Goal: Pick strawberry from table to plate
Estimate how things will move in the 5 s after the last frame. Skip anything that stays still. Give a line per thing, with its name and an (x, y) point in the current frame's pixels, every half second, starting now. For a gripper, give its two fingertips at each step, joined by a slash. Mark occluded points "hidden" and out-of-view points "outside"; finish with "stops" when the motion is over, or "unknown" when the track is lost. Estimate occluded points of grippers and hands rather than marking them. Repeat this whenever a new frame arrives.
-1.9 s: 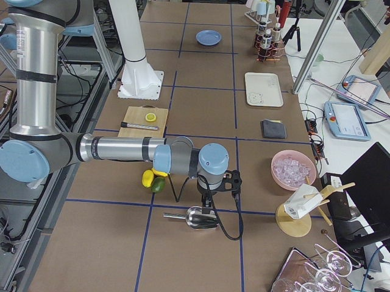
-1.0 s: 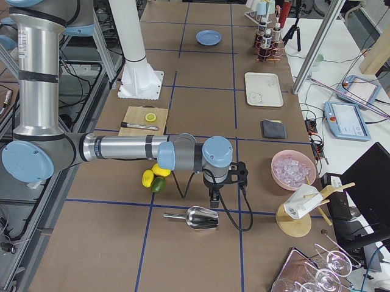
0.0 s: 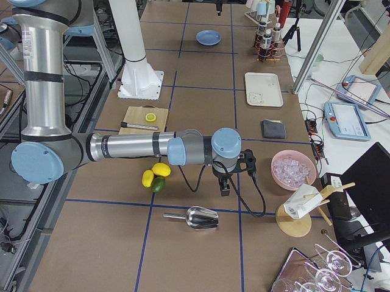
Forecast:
blue plate: (208, 38) (208, 38) (208, 38) (208, 38) (211, 38) (215, 40) (218, 43) (213, 58) (207, 73) (203, 84) (203, 85)
robot's left gripper: (218, 15)/(216, 19) (210, 25)/(210, 28) (208, 30)/(208, 33) (208, 33)/(208, 33) (208, 33)/(208, 33) (209, 33)/(209, 33) (219, 40)/(219, 40) (212, 61)/(212, 62) (201, 73)/(201, 73) (198, 74)/(199, 75) (203, 63)/(206, 67)
robot's right gripper: (220, 169)/(223, 190) (222, 166)/(224, 188) (222, 166)/(224, 187) (222, 166)/(224, 187) (222, 166)/(224, 187) (222, 164)/(224, 185) (224, 154)/(224, 173) (223, 142)/(223, 160) (220, 137)/(220, 154) (218, 136)/(217, 152) (214, 139)/(214, 155)

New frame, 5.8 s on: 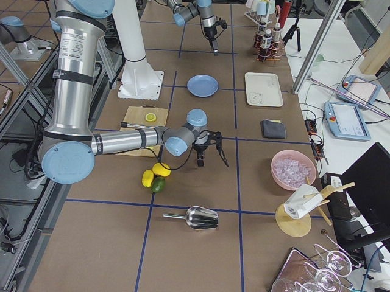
red strawberry: hidden hidden (199, 159) (204, 142) (212, 116) (206, 94) (203, 84) (203, 84) (204, 85) (204, 85) hidden
robot's left gripper: (213, 52)/(216, 56) (214, 51)/(217, 55) (214, 51)/(217, 55) (216, 50)/(218, 54) (221, 43)/(222, 49) (226, 32)/(225, 38) (230, 19)/(227, 26) (231, 17)/(228, 24) (232, 15)/(230, 22) (234, 11)/(231, 18) outside/(232, 7)
robot's right gripper: (201, 151)/(201, 166) (199, 156)/(199, 167) (199, 157)/(199, 162) (203, 143)/(203, 148) (212, 114)/(212, 119) (205, 88)/(205, 92) (201, 82)/(201, 85) (202, 83)/(202, 86) (203, 82)/(203, 87) (207, 76)/(206, 85) (214, 76)/(212, 88)

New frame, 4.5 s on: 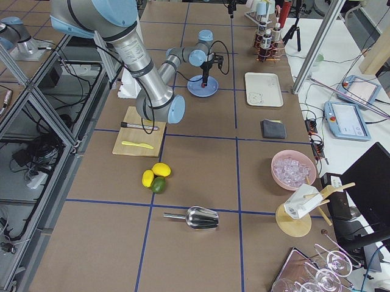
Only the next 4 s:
robot's left gripper: (235, 10)/(232, 17) outside/(232, 7) outside/(225, 2) outside/(222, 1) outside/(220, 1) outside/(218, 1) outside stops
robot's right gripper: (207, 76)/(206, 85) (214, 77)/(213, 88) (222, 101)/(224, 115) (222, 145)/(228, 162) (206, 176)/(211, 196) (205, 181)/(209, 203) stops

